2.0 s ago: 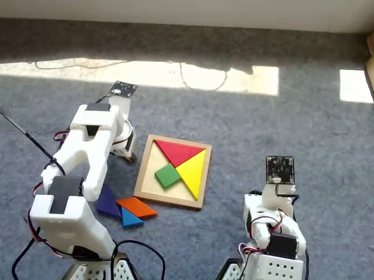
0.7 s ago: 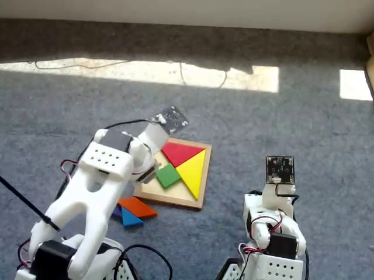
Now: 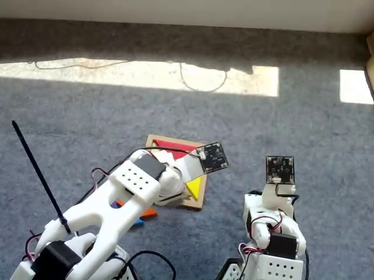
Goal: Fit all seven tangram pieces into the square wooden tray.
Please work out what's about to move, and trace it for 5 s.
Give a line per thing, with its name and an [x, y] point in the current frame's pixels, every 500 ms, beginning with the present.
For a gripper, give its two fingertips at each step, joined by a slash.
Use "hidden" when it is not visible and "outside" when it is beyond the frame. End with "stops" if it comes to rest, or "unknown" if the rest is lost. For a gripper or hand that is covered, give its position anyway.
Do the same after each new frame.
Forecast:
square wooden tray: [173, 171] [173, 171] [173, 171] [174, 173] [176, 177] [176, 177] [178, 177] [180, 177] stops
large yellow triangle: [193, 172] [193, 172] [193, 172] [193, 174] [195, 178] [195, 178] [197, 177] [199, 175] stops
green square: hidden [168, 176] [168, 176] [171, 181] [171, 189] [171, 188] [174, 185] [180, 186] stops
small brown triangle: [180, 194] [178, 192] [178, 192] [185, 195] [188, 200] [188, 200] [190, 199] [194, 198] stops
orange parallelogram: [137, 207] [137, 207] [137, 207] [138, 209] [138, 216] stops
small blue triangle: [130, 219] [130, 219] [130, 219] [130, 221] [129, 226] stops
left gripper: [171, 190]/[177, 201] [165, 180]/[175, 189] [161, 177]/[171, 185] [161, 187]/[171, 197] [162, 185]/[173, 195] [142, 188]/[152, 198] [147, 188]/[157, 198] [159, 191]/[168, 202] [152, 193]/[162, 203] [134, 200]/[149, 213] [119, 214]/[138, 230]

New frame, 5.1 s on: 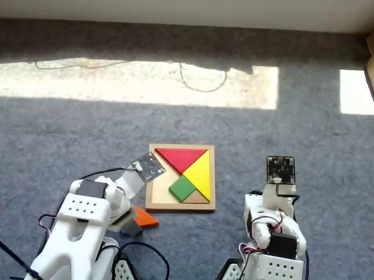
left gripper: [116, 217]/[136, 234] [121, 215]/[140, 232] [126, 213]/[144, 230] [129, 215]/[144, 234] [131, 212]/[143, 231] [129, 207]/[141, 224] [128, 206]/[140, 222] [128, 207]/[141, 225] [129, 209]/[143, 227] [129, 210]/[144, 230] [130, 211]/[144, 232]

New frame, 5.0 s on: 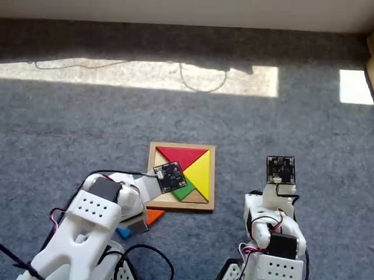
orange parallelogram: [145, 217] [145, 217] [144, 216] [148, 212] [148, 209] [148, 202] [149, 194] [150, 186] [155, 173] [162, 159] [164, 158]
left gripper: [130, 211]/[144, 232] [131, 212]/[143, 233] [134, 208]/[143, 228] [139, 206]/[145, 225] [139, 205]/[144, 224] [140, 198]/[147, 216] [143, 190]/[153, 205] [145, 182]/[158, 194] [149, 172]/[164, 178] [155, 163]/[171, 166] [157, 162]/[174, 164]

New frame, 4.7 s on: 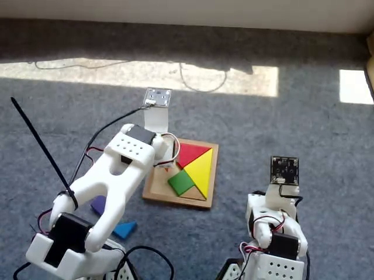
left gripper: [158, 160]/[174, 163] [156, 162]/[174, 165] [143, 157]/[161, 160] [120, 178]/[138, 187] [109, 210]/[121, 225] [115, 225]/[122, 242] [117, 228]/[122, 242] [115, 215]/[122, 226] [136, 194]/[145, 205] [155, 176]/[166, 183] [167, 165]/[182, 170]

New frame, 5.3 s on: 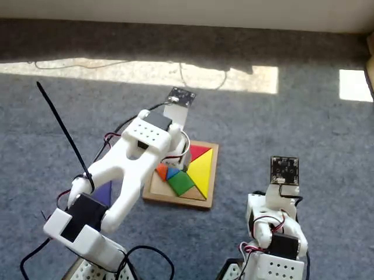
purple triangle: [103, 199] [103, 199] [103, 199] [103, 199] [103, 199] [103, 199] [103, 199] [103, 199] [97, 198] [94, 198] [94, 197]
left gripper: [167, 164]/[186, 170] [153, 158]/[169, 163] [153, 156]/[168, 160] [139, 152]/[155, 156] [97, 160]/[121, 163] [85, 175]/[112, 181] [84, 184]/[112, 193] [85, 186]/[113, 194] [85, 187]/[108, 195] [82, 181]/[101, 190] [81, 185]/[100, 195]

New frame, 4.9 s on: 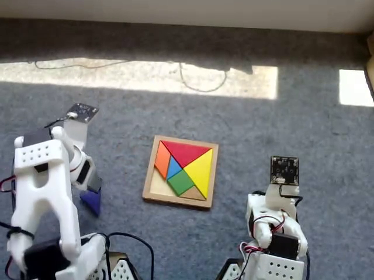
purple triangle: [93, 197] [95, 198] hidden [96, 199] [96, 199] [96, 199] [102, 202] [106, 205] [106, 205] [108, 198] [114, 182]
left gripper: [79, 183]/[99, 192] [85, 194]/[104, 203] [91, 198]/[110, 207] [95, 172]/[111, 180] [83, 178]/[99, 185] [72, 191]/[87, 200] [69, 196]/[84, 205] [79, 189]/[94, 197] [87, 191]/[101, 199] [85, 198]/[98, 207] [93, 183]/[107, 190]

